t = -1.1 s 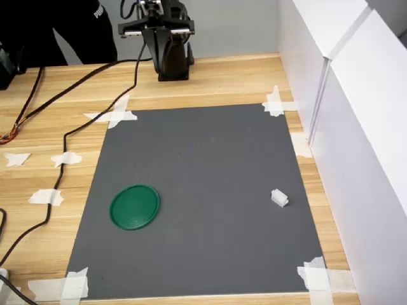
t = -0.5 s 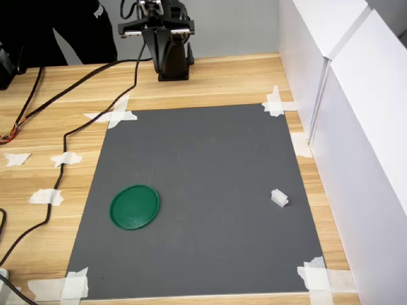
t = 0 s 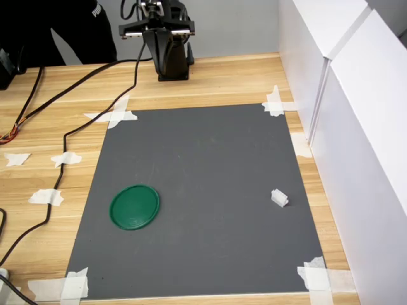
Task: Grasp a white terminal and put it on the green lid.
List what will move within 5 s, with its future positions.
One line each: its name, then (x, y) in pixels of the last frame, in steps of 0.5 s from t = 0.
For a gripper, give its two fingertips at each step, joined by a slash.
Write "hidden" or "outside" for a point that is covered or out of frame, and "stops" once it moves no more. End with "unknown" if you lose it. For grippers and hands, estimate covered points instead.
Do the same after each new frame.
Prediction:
gripper: (162, 76)/(162, 76) (178, 69)/(178, 69) (206, 66)/(206, 66) (224, 80)/(206, 91) (248, 92)/(217, 112) (270, 110)/(242, 131) (284, 146)/(257, 167) (287, 169)/(262, 191) (290, 178)/(267, 200) (290, 188)/(270, 209) (284, 197)/(277, 204)

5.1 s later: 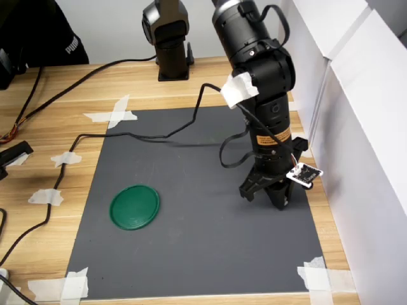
white terminal block: (282, 199) (255, 187) (187, 180) (128, 182) (128, 190) (130, 198) stops
gripper: (283, 199)/(279, 203) (267, 184)/(264, 188) (187, 178)/(181, 182) (125, 182)/(119, 186) (130, 192)/(125, 195) (136, 198)/(131, 201) (143, 194)/(125, 206) (138, 177)/(111, 187) (148, 126)/(147, 126) (166, 90)/(166, 90) (177, 82)/(177, 82)

